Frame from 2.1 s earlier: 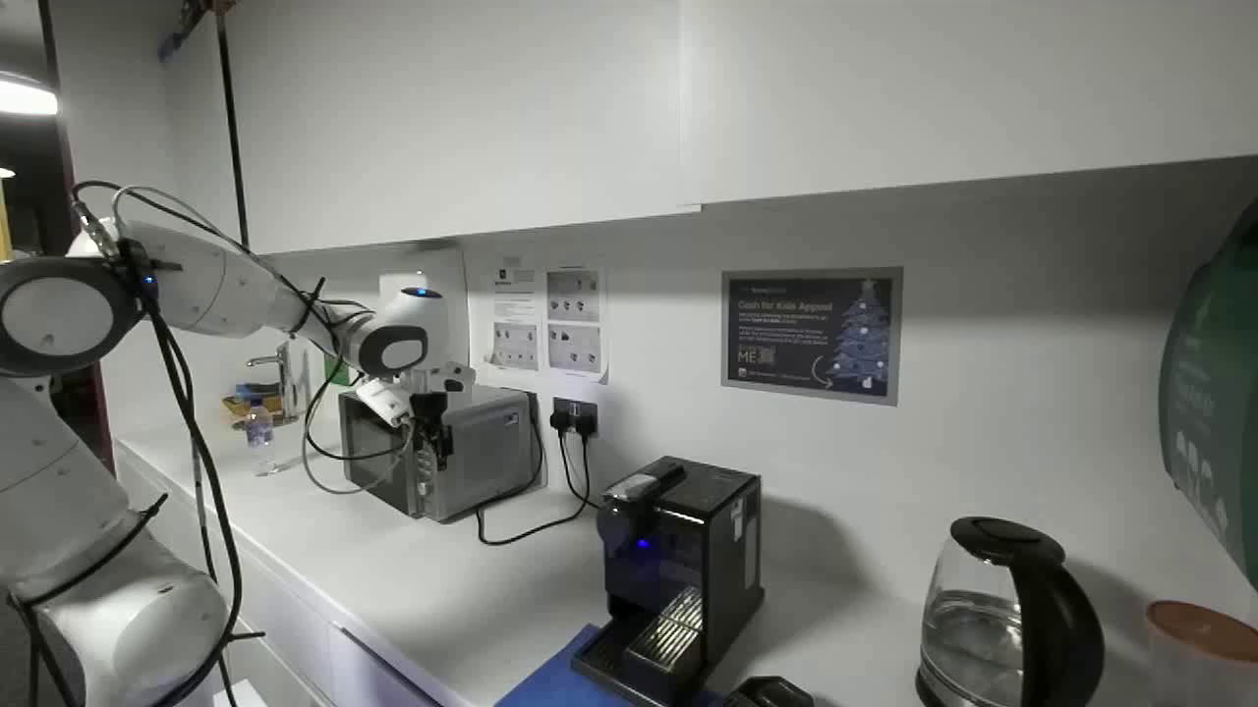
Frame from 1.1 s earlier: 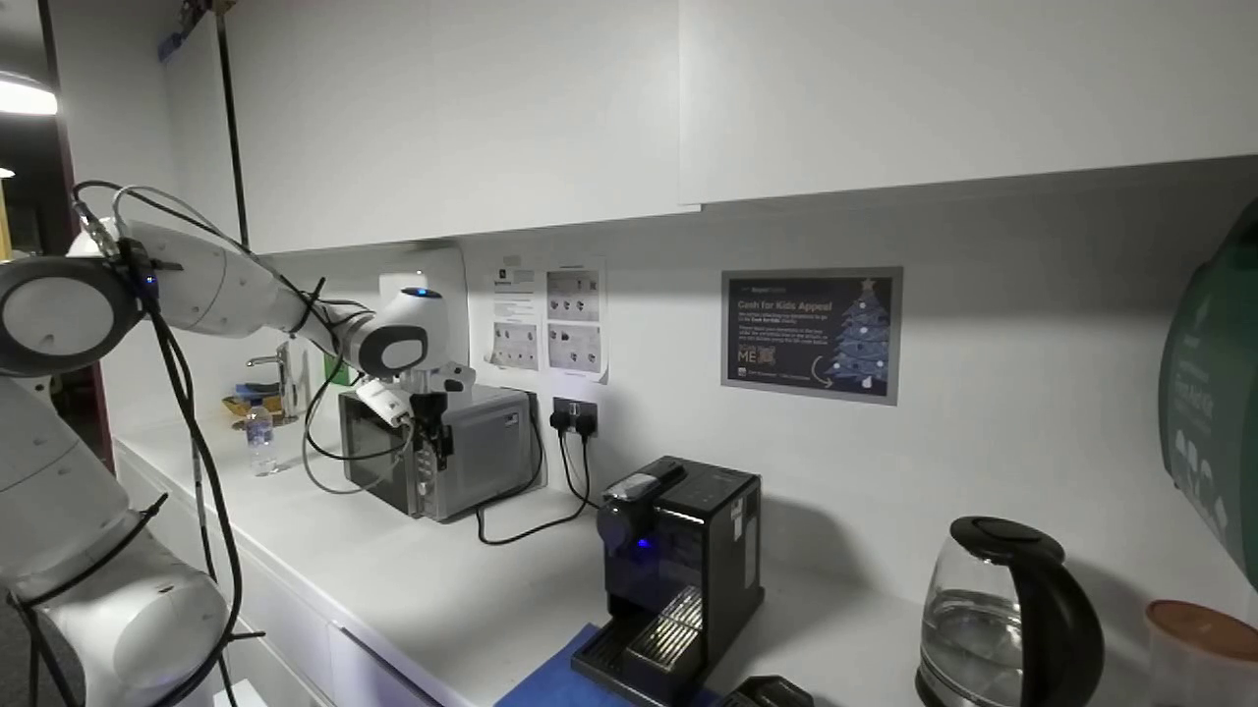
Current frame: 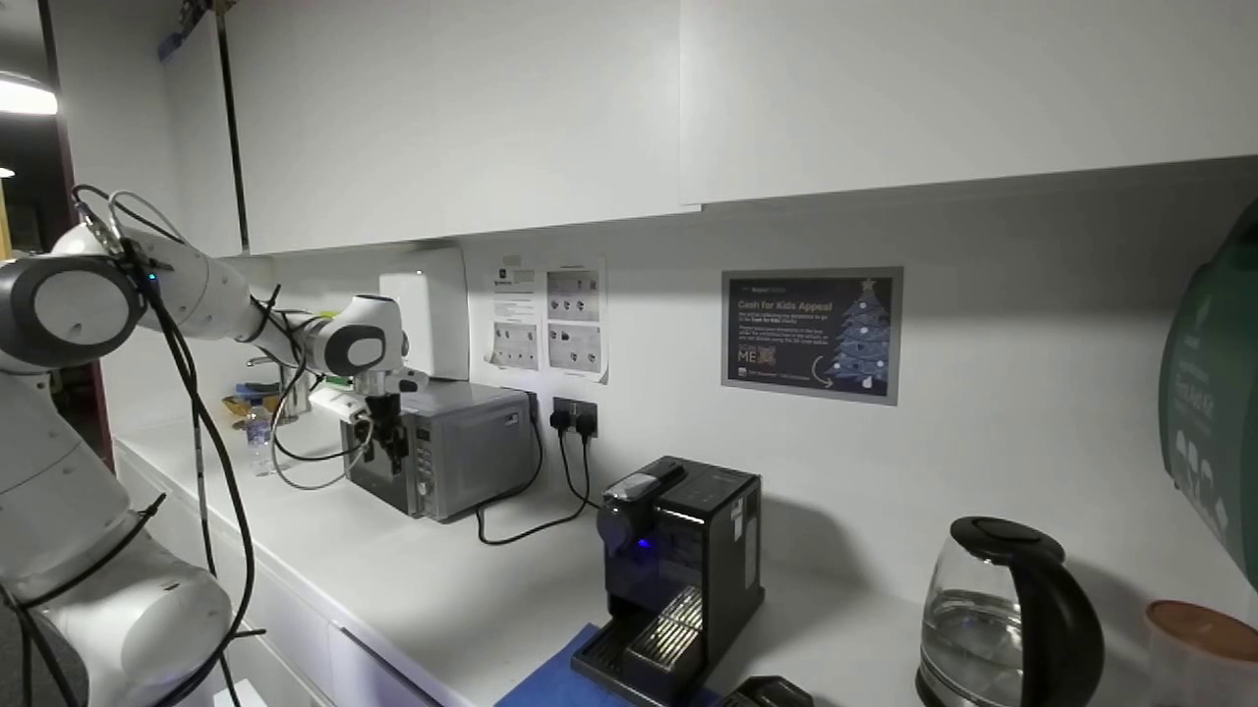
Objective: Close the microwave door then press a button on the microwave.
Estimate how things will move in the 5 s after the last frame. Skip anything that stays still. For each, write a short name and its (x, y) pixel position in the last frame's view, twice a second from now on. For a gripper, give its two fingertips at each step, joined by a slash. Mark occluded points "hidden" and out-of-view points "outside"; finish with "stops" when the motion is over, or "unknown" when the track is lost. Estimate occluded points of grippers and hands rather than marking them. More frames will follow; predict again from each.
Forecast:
gripper: (397, 475)/(372, 462) (381, 479)/(357, 466) (375, 483)/(350, 471) (374, 478)/(348, 468) (367, 479)/(340, 472) (370, 477)/(348, 475) (384, 470)/(377, 471) (383, 463)/(383, 463) (385, 449)/(385, 449) stops

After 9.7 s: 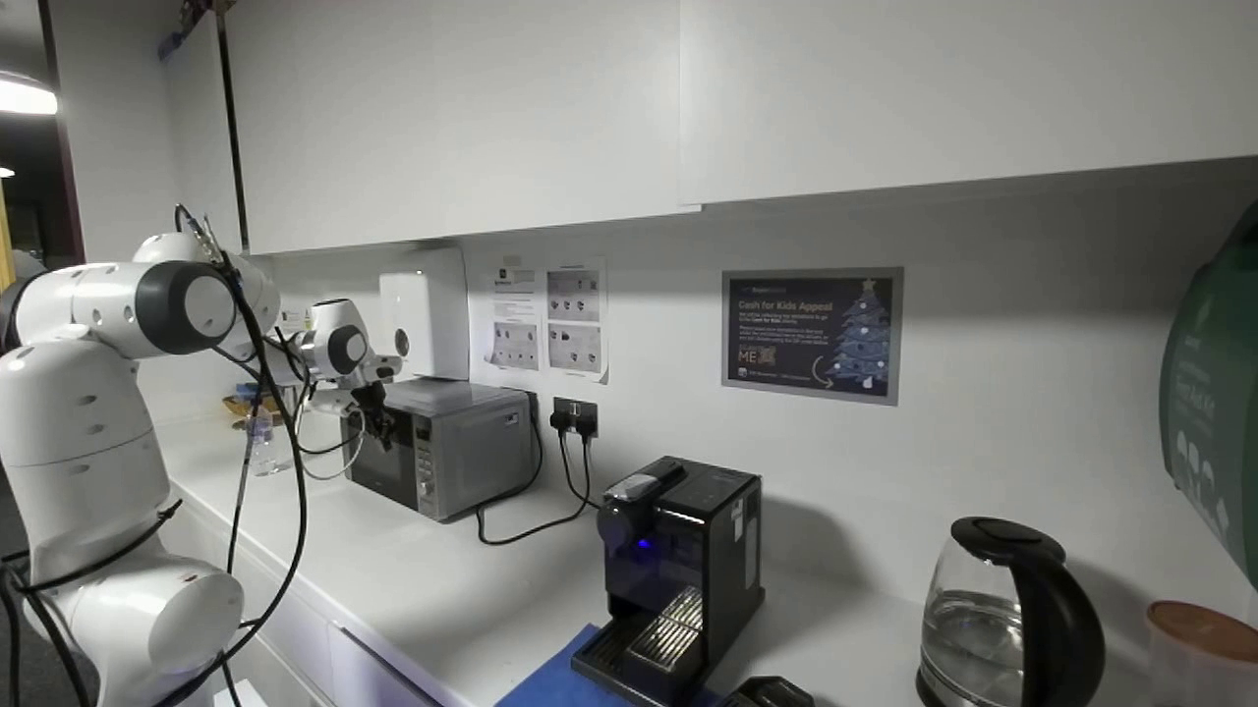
gripper: (389, 450)/(389, 450) (370, 449)/(370, 449) (355, 448)/(355, 448) (343, 449)/(343, 449) (337, 457)/(337, 457) (349, 468)/(348, 468) (355, 472)/(354, 472) (354, 472)/(354, 472) (354, 472)/(354, 472) (355, 473)/(355, 473) (376, 478)/(376, 478)

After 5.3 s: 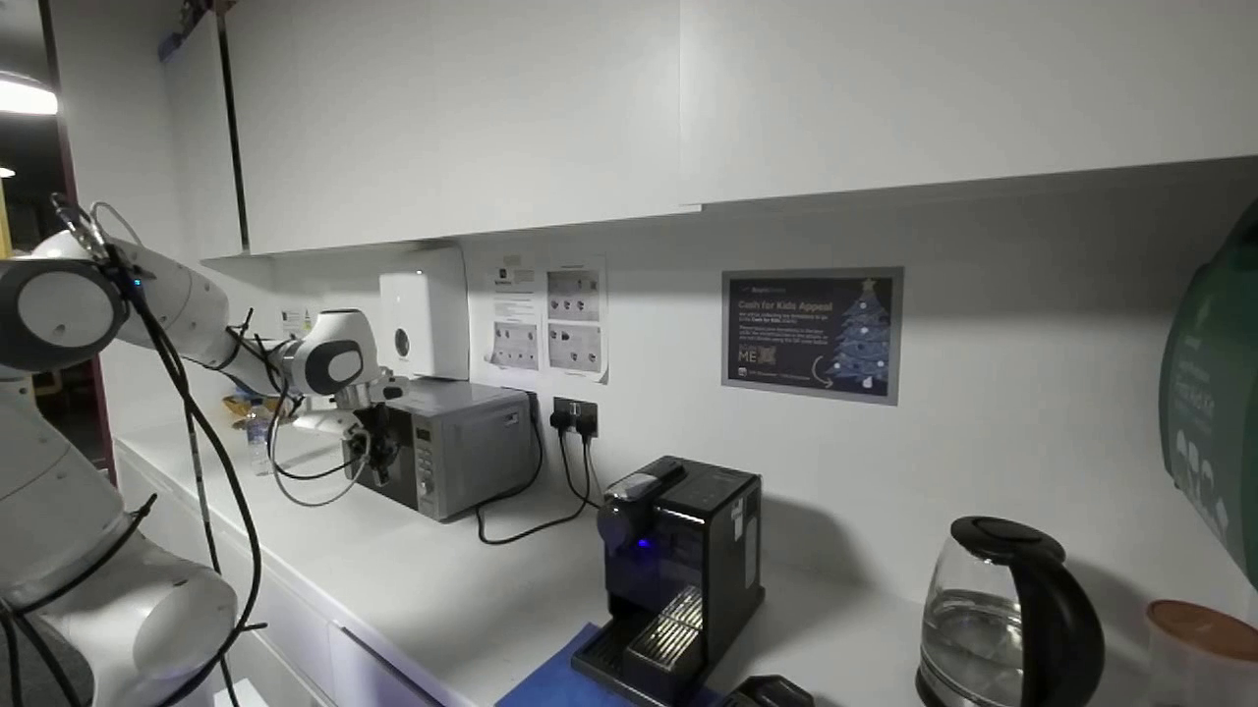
gripper: (385, 484)/(385, 484) (399, 485)/(399, 485) (407, 482)/(407, 482) (414, 483)/(413, 483) (418, 484)/(418, 484) stops

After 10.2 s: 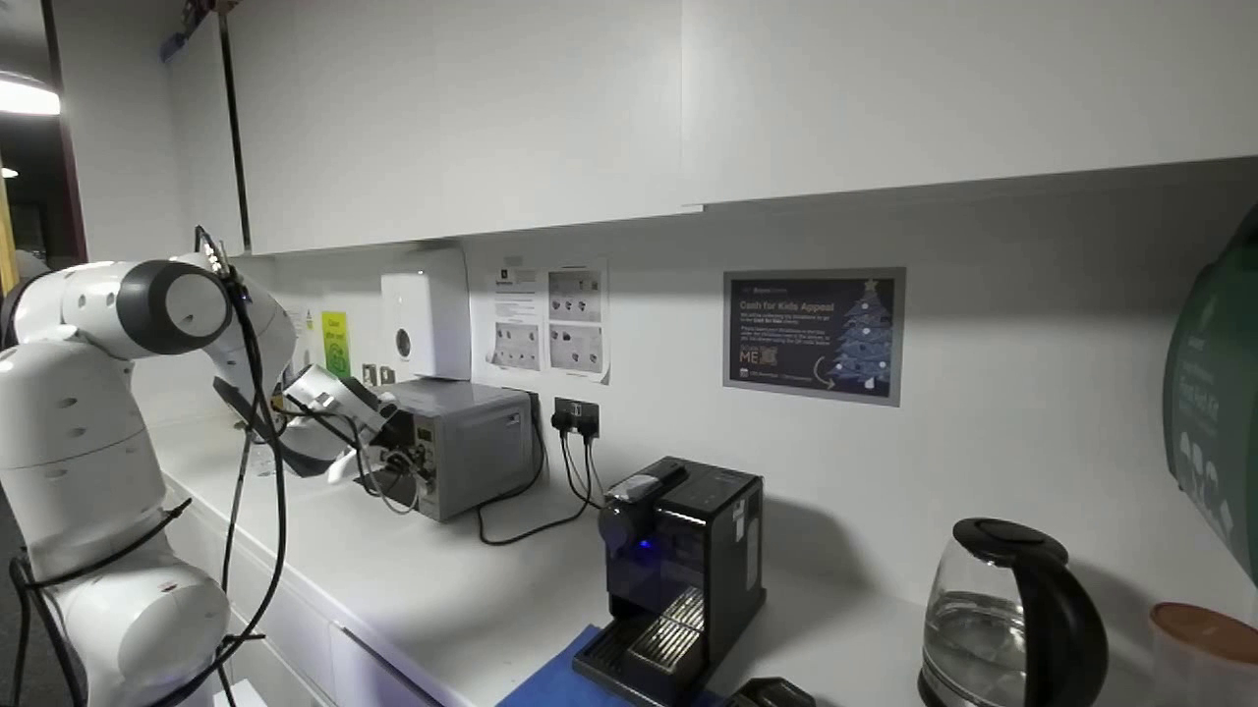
gripper: (427, 478)/(427, 478) (426, 478)/(426, 478) (425, 466)/(425, 466) (403, 469)/(403, 469) (381, 457)/(381, 457) (370, 446)/(370, 446) (357, 438)/(357, 438) (332, 434)/(332, 434) (307, 436)/(307, 436) (302, 436)/(298, 435) (308, 432)/(293, 429)

